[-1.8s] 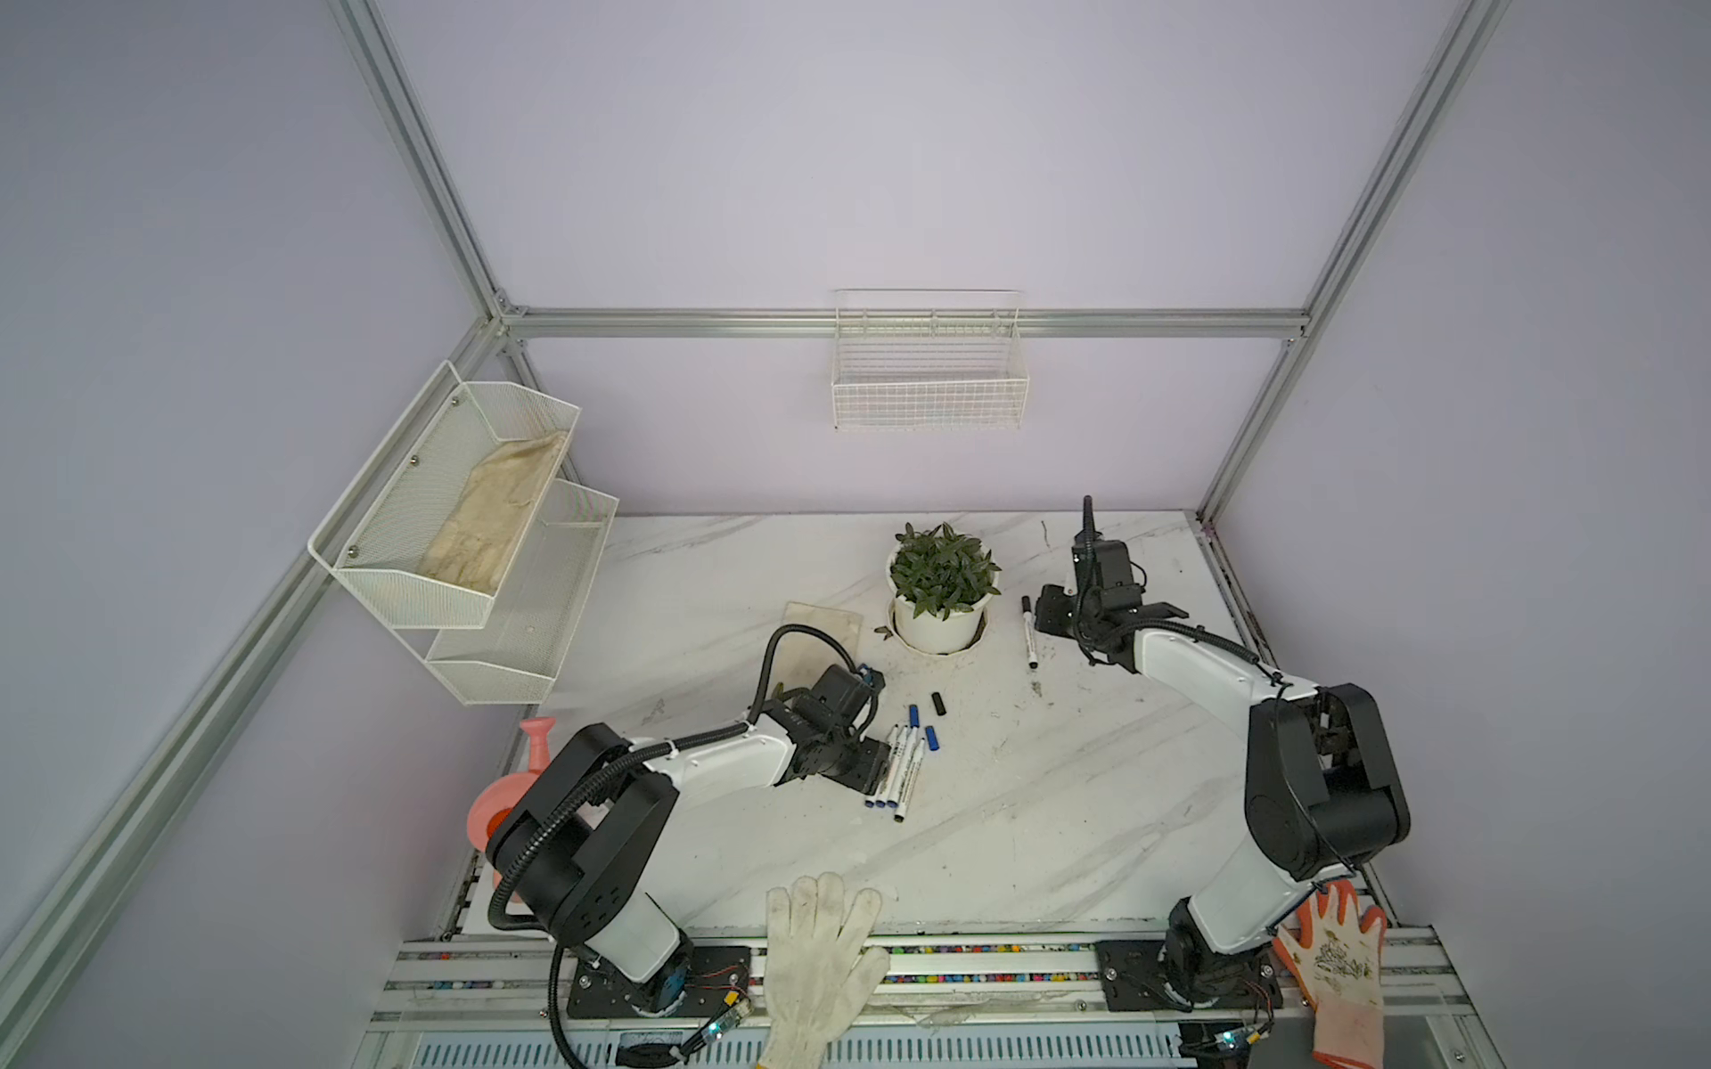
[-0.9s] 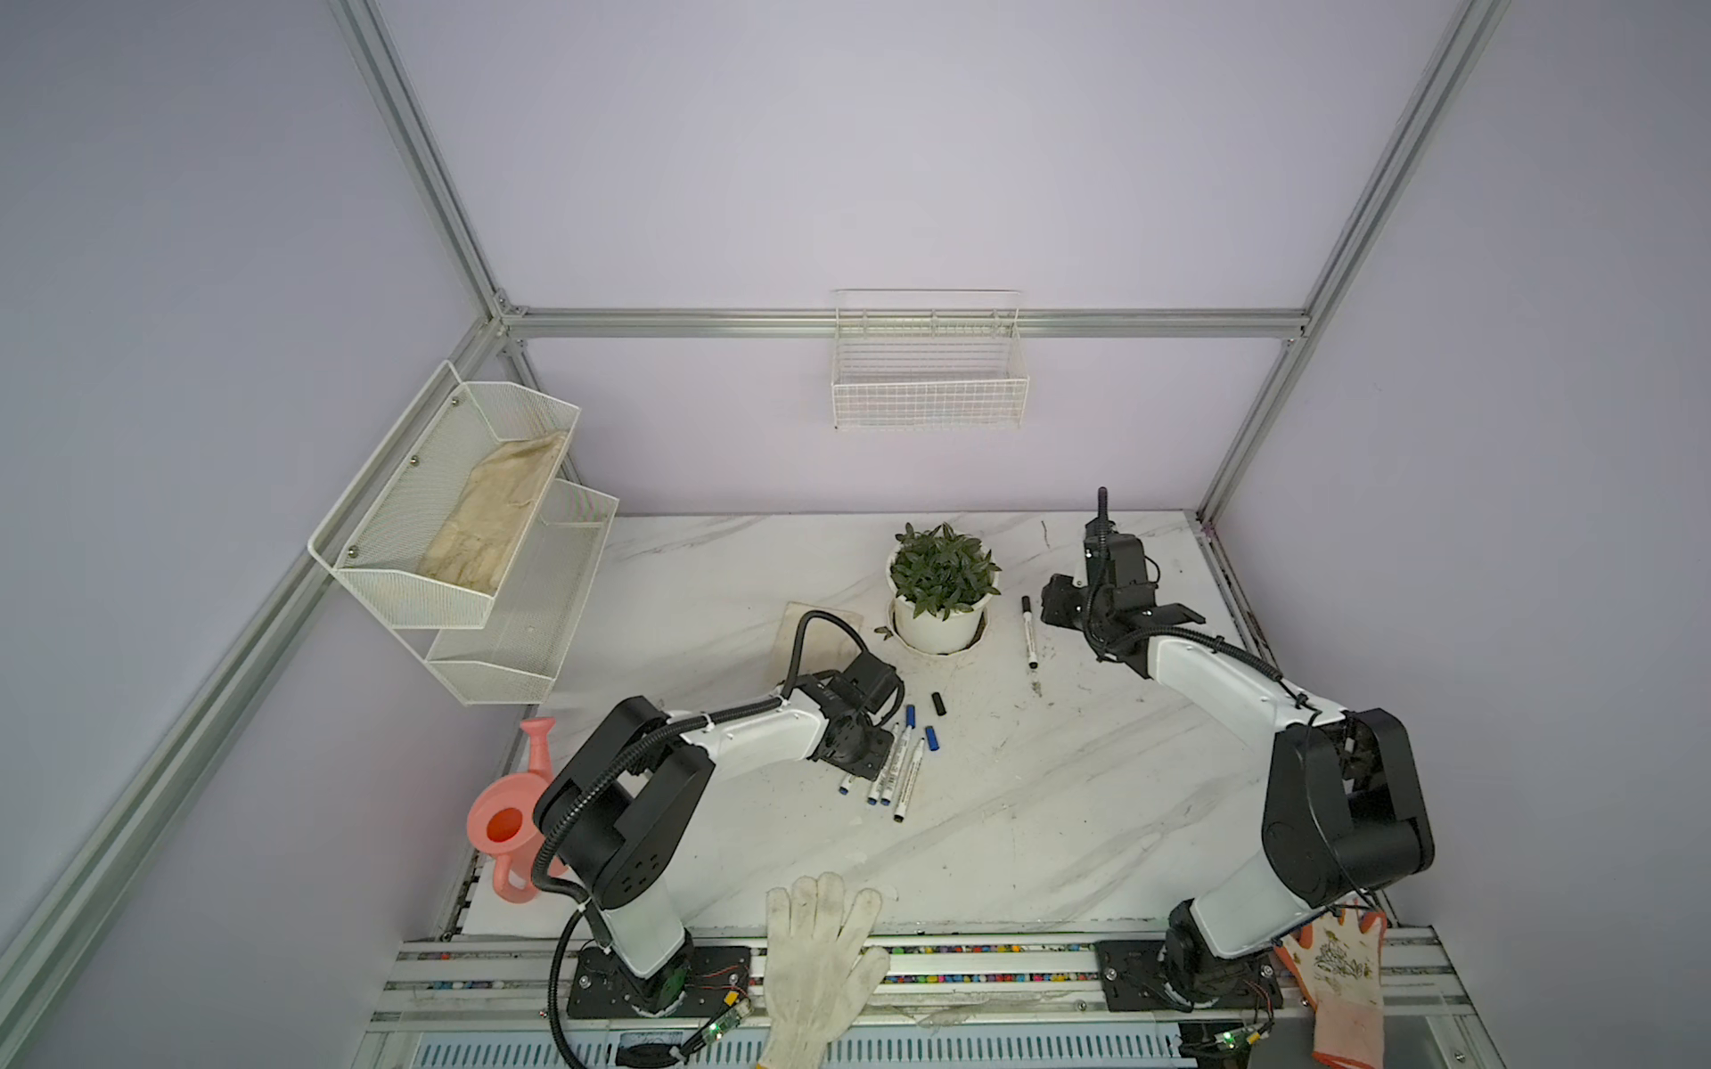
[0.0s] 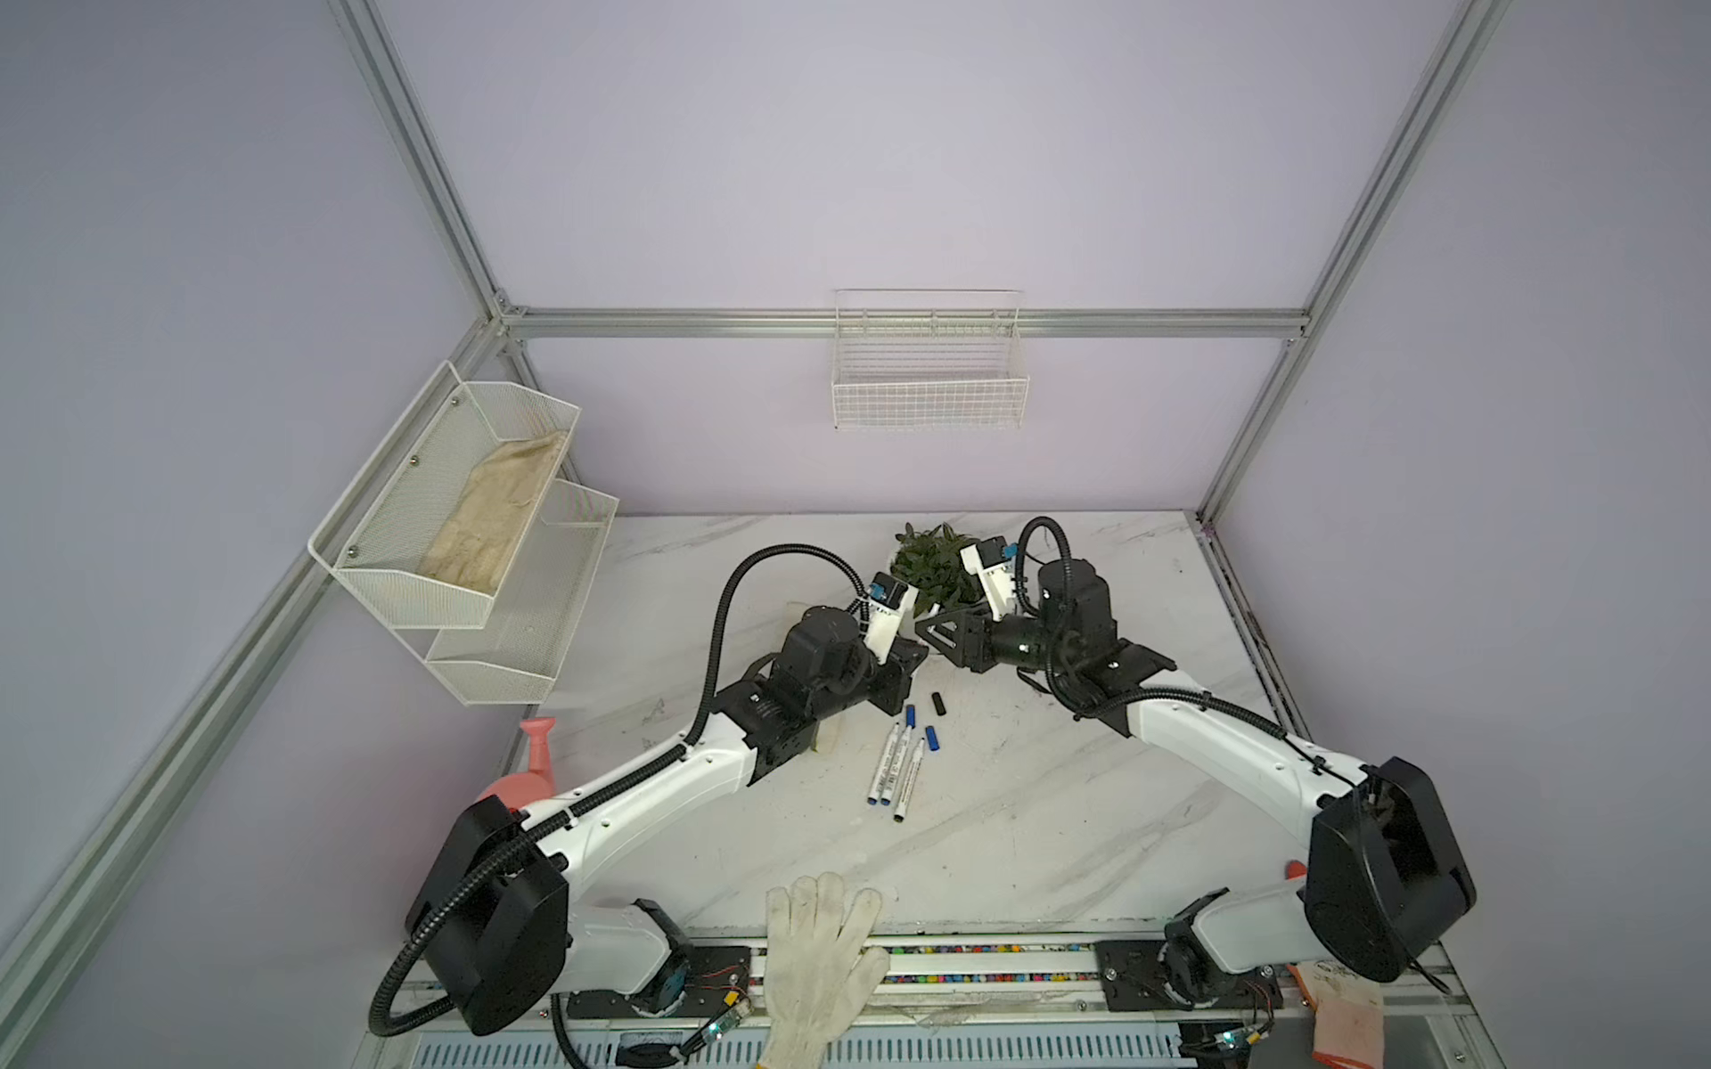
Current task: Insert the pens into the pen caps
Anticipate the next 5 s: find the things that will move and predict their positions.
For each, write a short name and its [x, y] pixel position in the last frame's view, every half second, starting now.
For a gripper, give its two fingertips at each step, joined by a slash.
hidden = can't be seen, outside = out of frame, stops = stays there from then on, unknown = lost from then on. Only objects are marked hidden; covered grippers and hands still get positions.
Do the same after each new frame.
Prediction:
white marker pen with blue tip: [906, 660] [912, 665] [909, 663] [860, 641] [827, 631] [831, 636] [840, 641] [848, 646] [876, 678] [901, 704] [915, 698]
blue pen cap: [933, 738] [933, 738] [933, 738] [933, 738] hidden hidden hidden hidden hidden [936, 620] [932, 628]
robot's left gripper: [921, 648]/[926, 651] [912, 641]/[942, 658] [921, 655]/[938, 665] [904, 649]/[910, 651] [837, 640]/[844, 640] [843, 643]/[850, 643] [847, 645]/[853, 645] [858, 655]/[864, 655] [885, 685]/[892, 687] [913, 723]/[919, 727] [924, 715]/[929, 719]
robot's right gripper: [918, 626]/[930, 621] [912, 624]/[916, 622] [911, 625]/[916, 622] [909, 634]/[920, 629] [905, 722]/[919, 715] [919, 728]/[933, 723] [928, 729]/[941, 723] [935, 730]/[947, 725] [933, 707]/[939, 704] [940, 583]/[945, 583] [922, 612]/[926, 611]

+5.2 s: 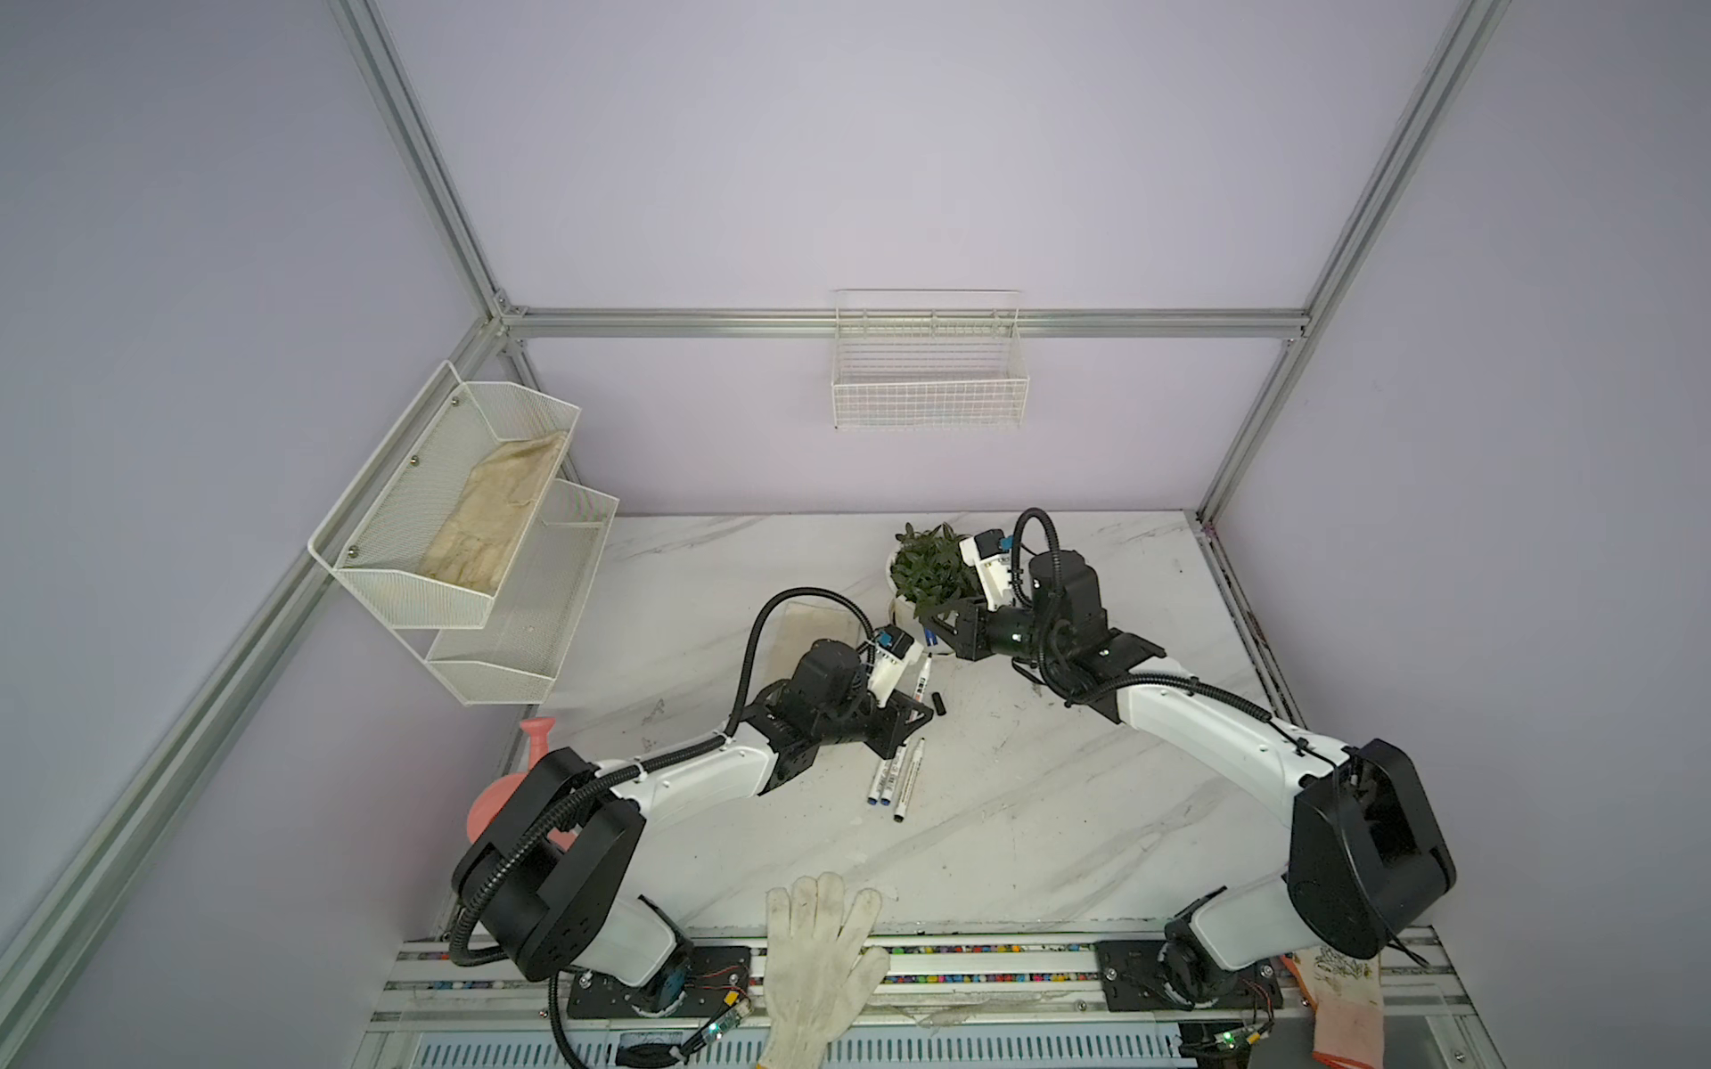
white marker pen with blue tip: [920, 690] [922, 684] [920, 678] [917, 673] [912, 666] [913, 657] [910, 650] [888, 652] [883, 642] [879, 639] [821, 493]
blue pen cap: [930, 633] [930, 639] [928, 635] [926, 631] [923, 628] [921, 619] [917, 613] [905, 617] [896, 608] [891, 605] [820, 442]
robot's left gripper: [926, 711]/[931, 715] [928, 707]/[933, 711] [935, 696]/[940, 699] [936, 691]/[940, 695] [924, 667]/[929, 672] [925, 658]/[929, 661] [921, 651]/[926, 654] [894, 651]/[899, 655] [894, 634]/[900, 638] [886, 633]/[892, 637] [832, 476]/[839, 479]
robot's right gripper: [921, 616]/[926, 615] [921, 621]/[925, 620] [923, 623]/[927, 622] [926, 626]/[930, 624] [921, 615]/[925, 613] [912, 605]/[916, 603] [912, 601]/[916, 598] [903, 614]/[907, 610] [894, 599]/[898, 595] [891, 599]/[896, 595] [922, 749]/[923, 747]

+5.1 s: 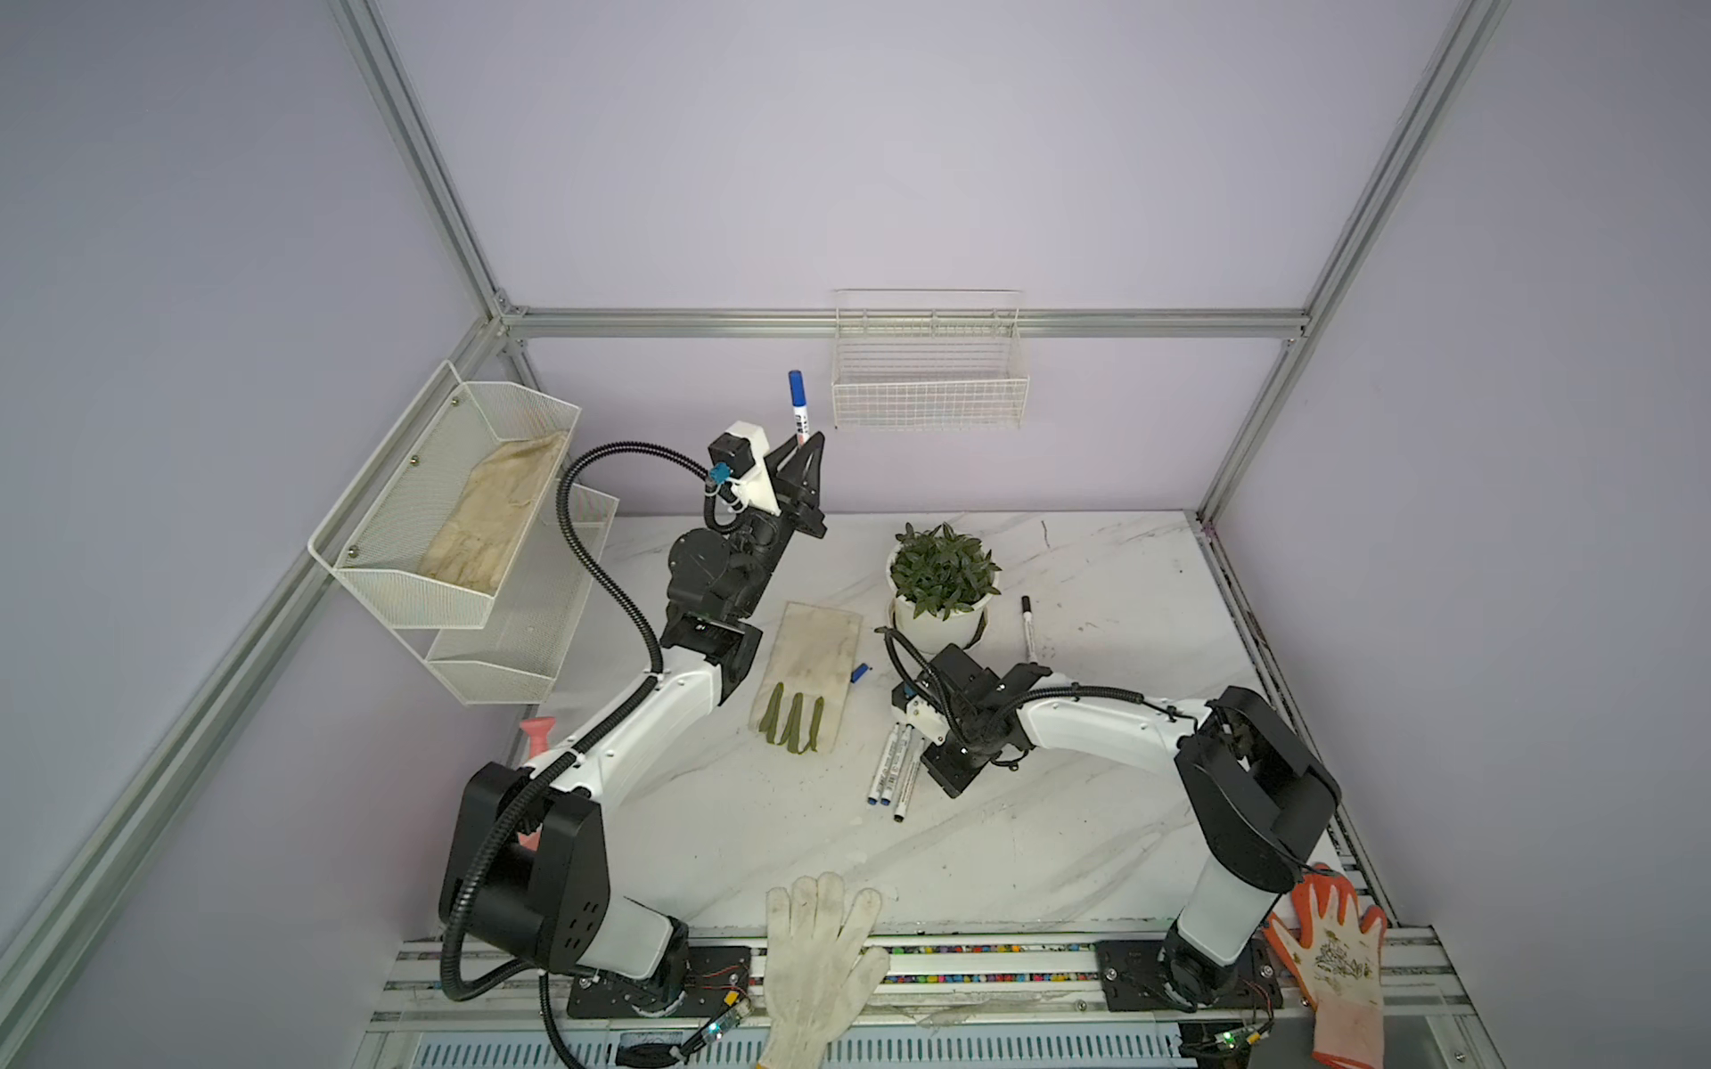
white marker pen with blue tip: [802, 444] [837, 497] [877, 547] [904, 578] [912, 580] [922, 577] [1061, 543] [1056, 623] [1048, 628] stops
blue pen cap: [797, 388] [837, 449] [884, 504] [915, 539] [925, 543] [933, 540] [1080, 497] hidden hidden hidden hidden
robot's left gripper: [815, 435]/[823, 437] [847, 496]/[854, 499] [903, 576]/[909, 580] [921, 589]/[926, 593] [924, 589]/[930, 593] [909, 585]/[956, 618] [856, 629]/[914, 645] [833, 697]/[891, 709] stops
robot's right gripper: [934, 774]/[936, 772] [924, 672]/[934, 665] [916, 591]/[933, 580] [907, 569]/[920, 560] [902, 573]/[909, 569] [914, 567]/[921, 564] [1057, 521]/[1067, 523] [1055, 600]/[1064, 602] [1044, 603]/[1053, 605] [1036, 612]/[1045, 614] [1030, 617]/[1043, 620]

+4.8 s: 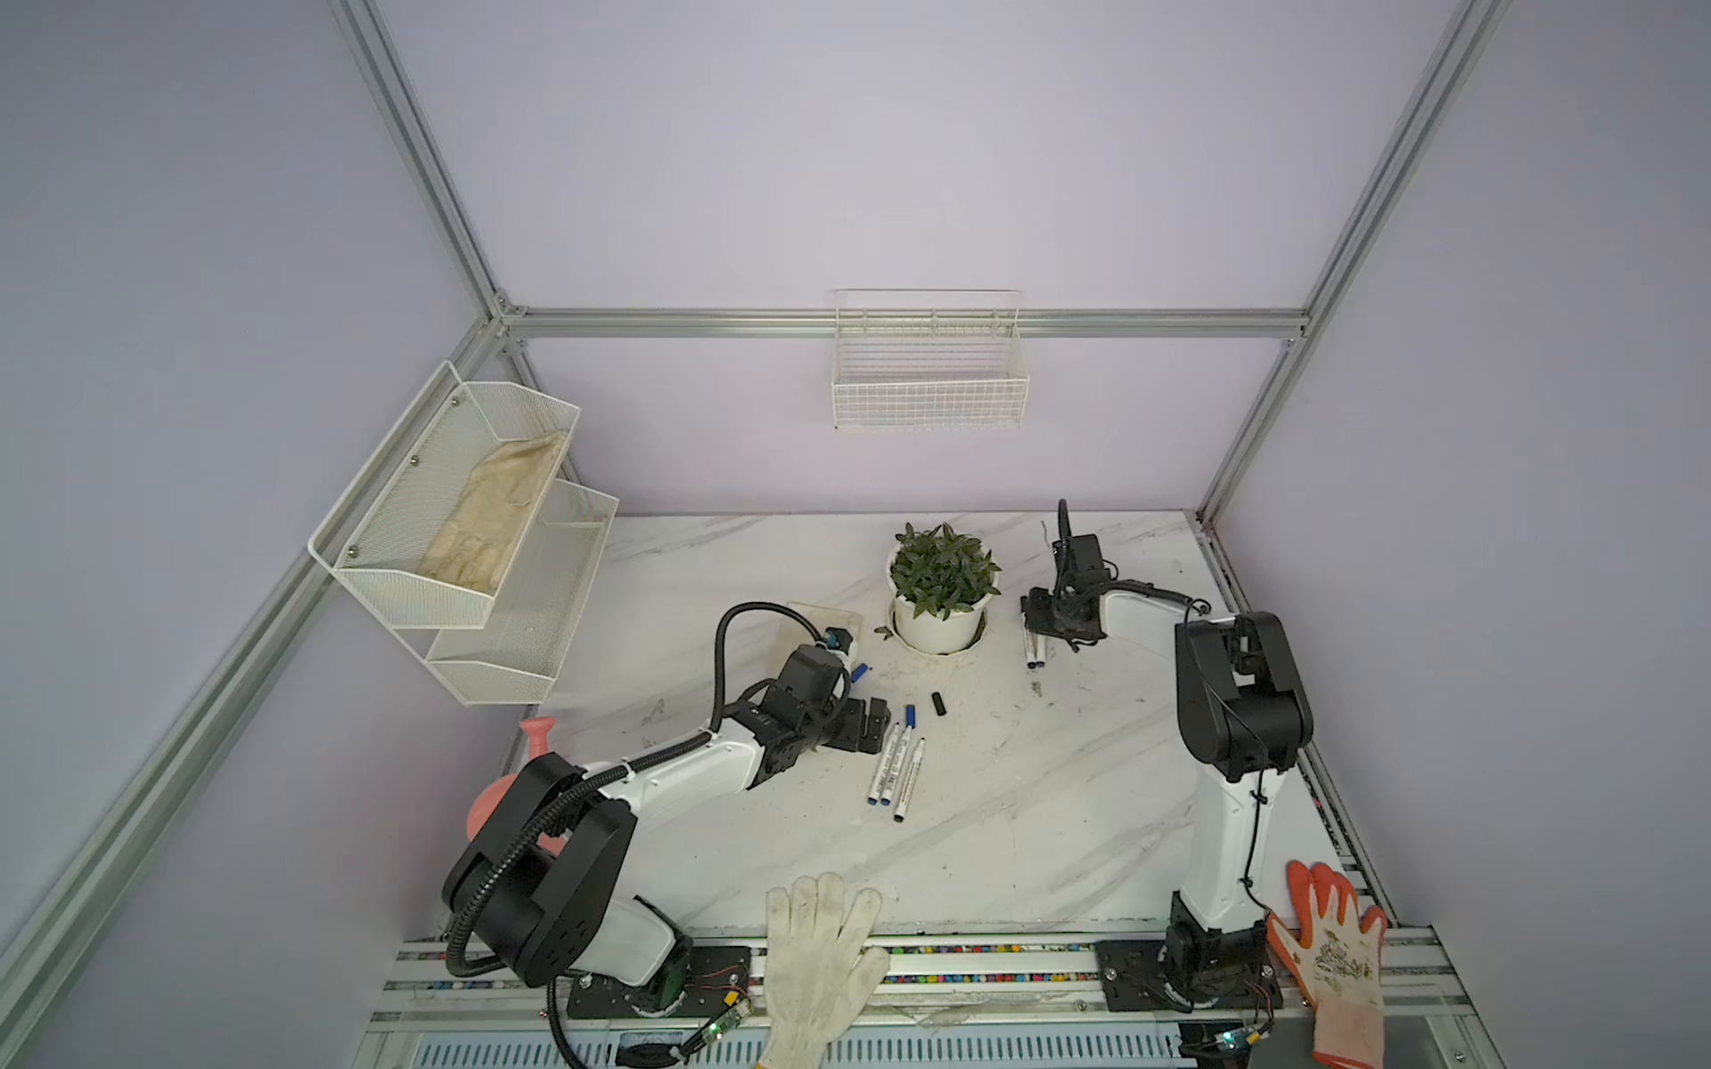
white marker pen with blue tip: [882, 762] [882, 762] [882, 762] [882, 762] [874, 762] [863, 749] [888, 683] [905, 641] stops
robot's left gripper: [829, 706]/[888, 719] [827, 710]/[886, 723] [830, 716]/[888, 732] [843, 742]/[889, 760] [847, 749]/[883, 766] [851, 763]/[866, 770] [878, 735]/[882, 736] [907, 644]/[911, 646] stops
robot's right gripper: [1033, 616]/[1044, 618] [1028, 615]/[1044, 619] [1052, 565]/[1071, 571] [1052, 579]/[1071, 584] [1051, 579]/[1069, 584] [1051, 579]/[1069, 584] [1026, 587]/[1043, 590] [908, 625]/[924, 618] [917, 608]/[934, 602] [899, 608]/[915, 599] [898, 617]/[903, 614]

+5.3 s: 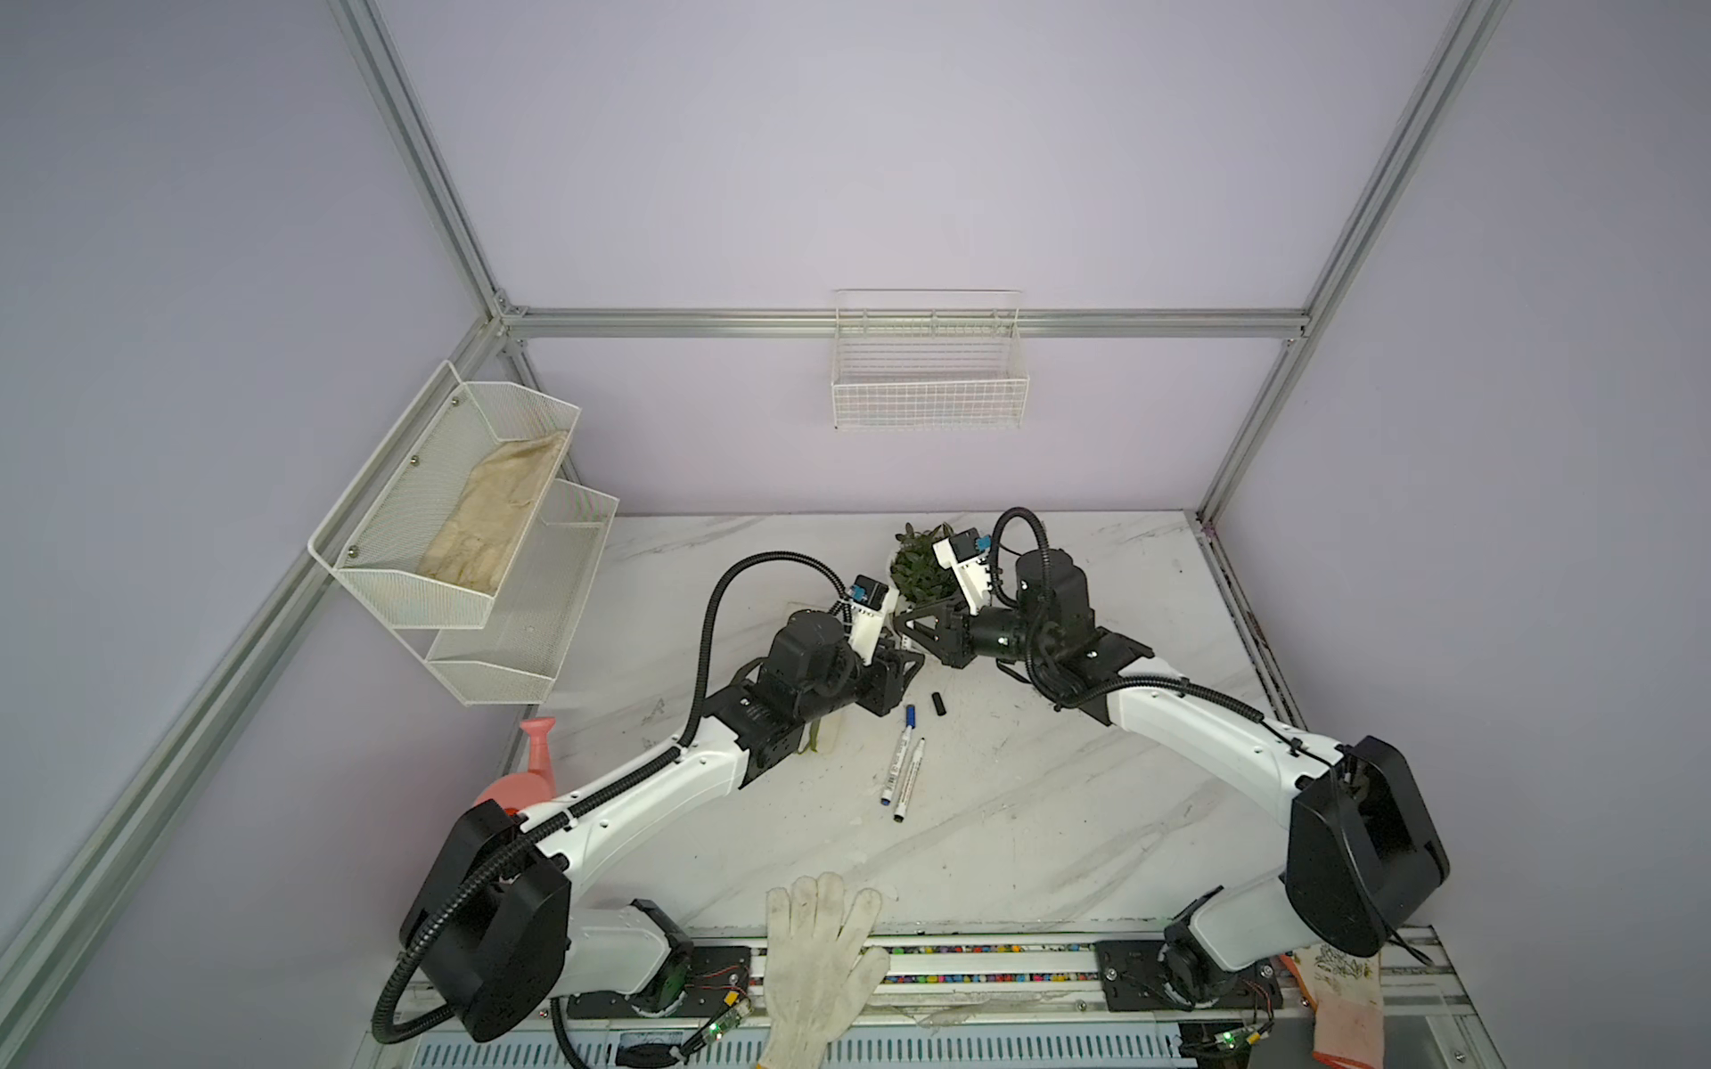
white marker pen with blue tip: [904, 657] [884, 656] [827, 639] [813, 638] [813, 639] [813, 641] [815, 641] [820, 646] [863, 668] [891, 684] [896, 683]
blue pen cap: [912, 716] [912, 716] hidden hidden hidden hidden hidden hidden [896, 631] stops
robot's left gripper: [898, 647]/[924, 661] [915, 661]/[919, 664] [830, 648]/[836, 647] [825, 650]/[831, 650] [824, 652]/[830, 651] [825, 652]/[831, 652] [828, 654]/[834, 653] [831, 655]/[837, 655] [869, 675]/[875, 677] [907, 701]/[912, 704] [908, 697]/[913, 700]
robot's right gripper: [896, 622]/[900, 619] [900, 621]/[905, 618] [890, 682]/[905, 675] [895, 699]/[913, 692] [901, 712]/[919, 706] [898, 707]/[911, 703] [902, 713]/[919, 706] [901, 712]/[908, 710] [884, 632]/[890, 629] [899, 598]/[903, 597] [893, 609]/[898, 608]

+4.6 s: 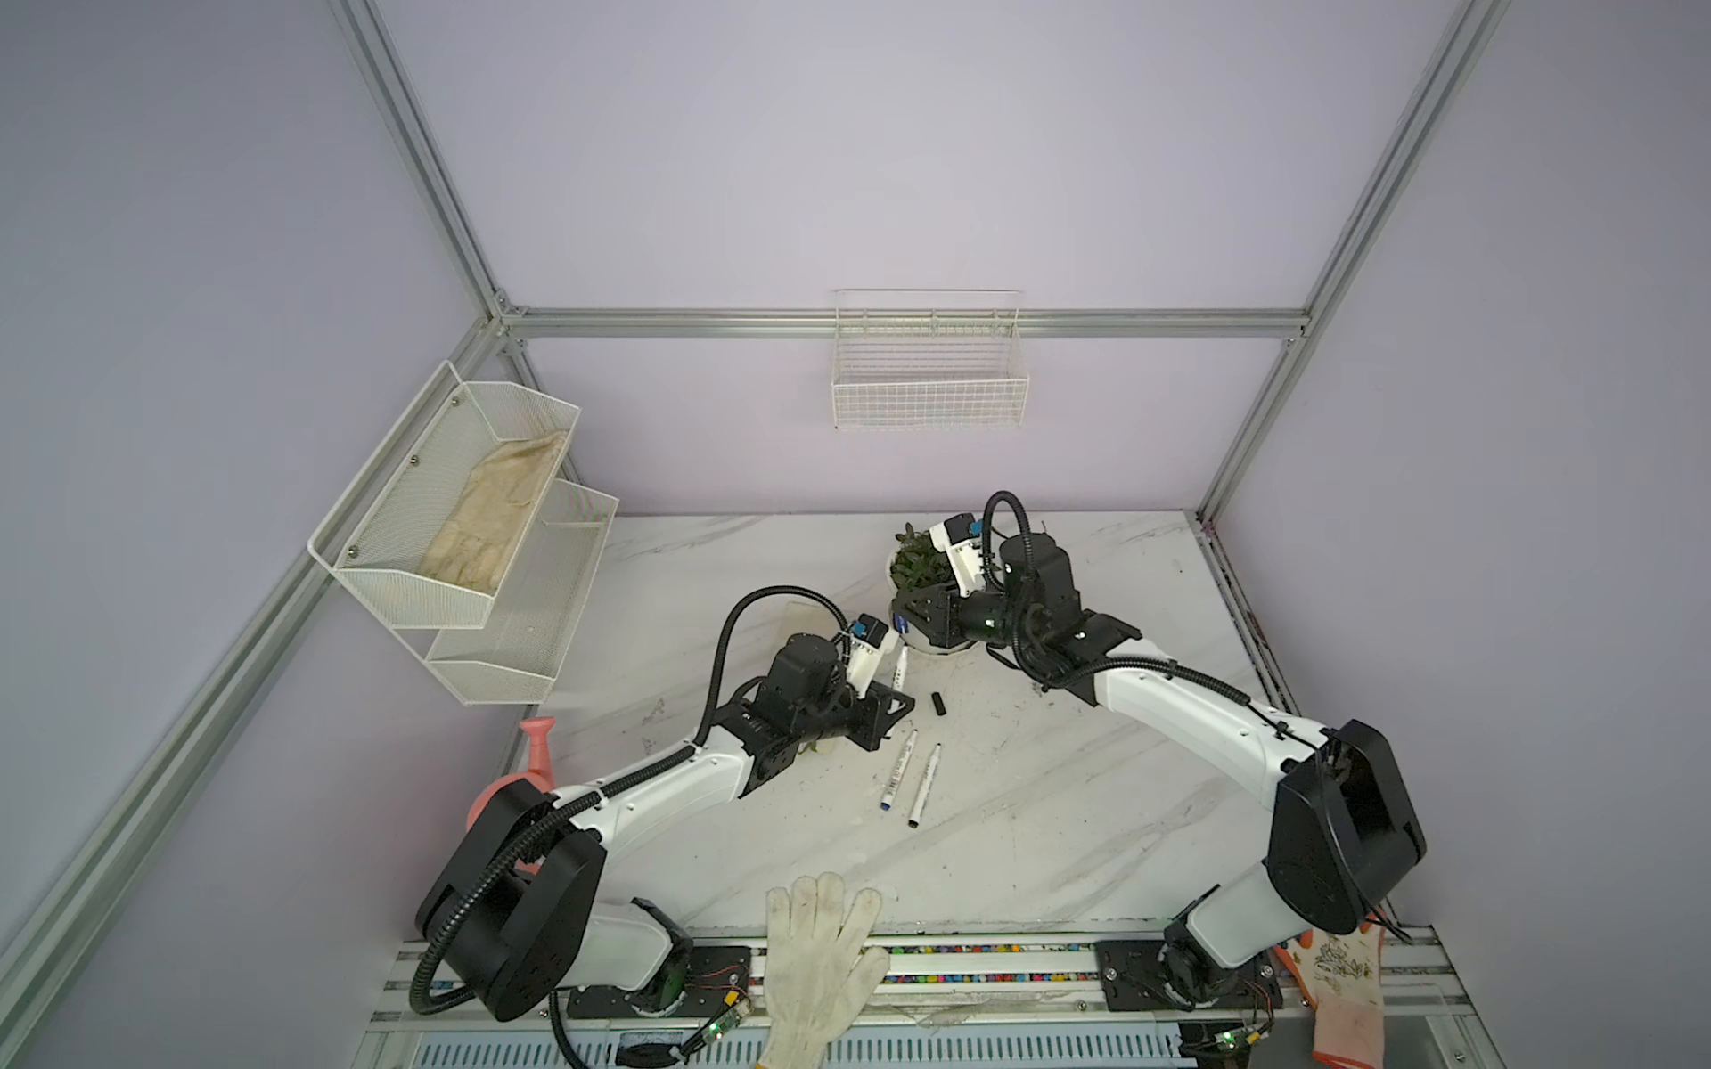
white marker pen with blue tip: [896, 687] [896, 681] [898, 679] [893, 675] [885, 656] [872, 611] [858, 567] [897, 598] [900, 614] stops
blue pen cap: [904, 625] [904, 633] [904, 639] [898, 636] [889, 615] [872, 569] [855, 524] [902, 560] [906, 577] stops
robot's left gripper: [907, 701]/[912, 704] [908, 697]/[913, 699] [908, 692]/[913, 695] [906, 682]/[911, 685] [901, 669]/[905, 671] [867, 593]/[872, 594] [873, 573]/[879, 575] [911, 617]/[917, 621] [911, 621]/[917, 624] stops
robot's right gripper: [895, 603]/[899, 602] [894, 611]/[898, 609] [897, 620]/[902, 618] [896, 620]/[899, 618] [893, 612]/[897, 609] [894, 677]/[895, 676] [904, 654]/[910, 651] [894, 560]/[909, 551] [892, 560]/[896, 557] [894, 578]/[898, 575] [895, 585]/[900, 581]

